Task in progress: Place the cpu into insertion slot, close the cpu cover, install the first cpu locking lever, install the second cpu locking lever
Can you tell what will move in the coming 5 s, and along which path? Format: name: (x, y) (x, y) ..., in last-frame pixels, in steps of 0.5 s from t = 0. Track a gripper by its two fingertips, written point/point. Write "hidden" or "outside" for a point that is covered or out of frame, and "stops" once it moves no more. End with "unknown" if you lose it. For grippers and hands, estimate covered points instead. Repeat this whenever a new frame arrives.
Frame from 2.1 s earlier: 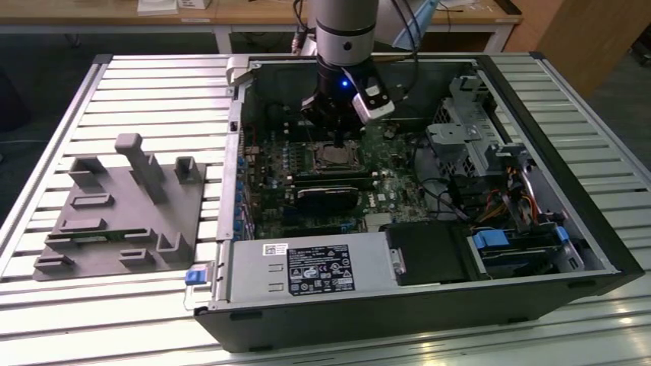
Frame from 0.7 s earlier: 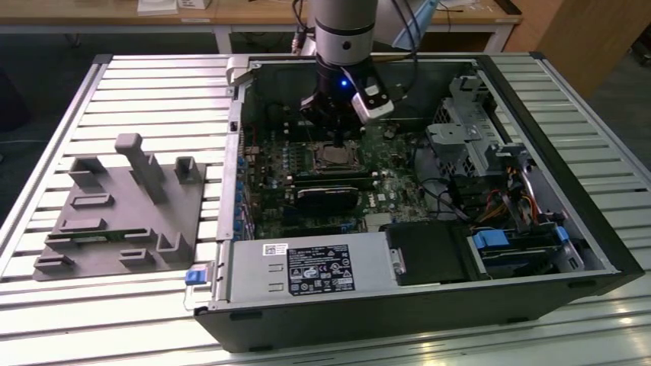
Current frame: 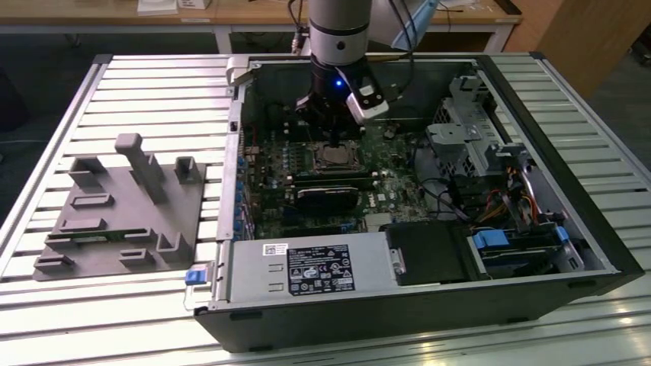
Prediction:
gripper: (334, 149)/(334, 149) (330, 149)/(329, 149) (324, 149)/(324, 149) (318, 149)/(318, 149) (312, 150)/(311, 150) (306, 150)/(305, 150) (304, 149)/(303, 149) (304, 145)/(303, 145) (303, 142)/(303, 142) (301, 139)/(301, 139) (299, 135)/(298, 135)

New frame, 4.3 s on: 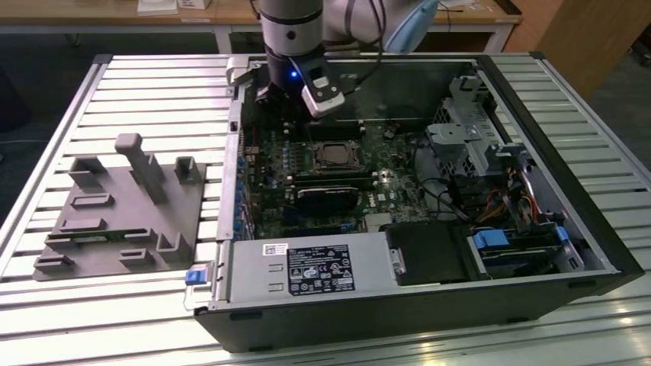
metal cpu locking lever: (308, 131) (308, 131) (308, 131) (308, 131) (308, 131) (310, 130) (320, 132) (330, 134) stops
gripper: (302, 140)/(302, 140) (299, 137)/(299, 137) (298, 132)/(297, 132) (297, 127)/(296, 127) (298, 127)/(297, 127) (303, 127)/(302, 127) (311, 127)/(311, 127) (321, 126)/(320, 126) (329, 126)/(329, 126) stops

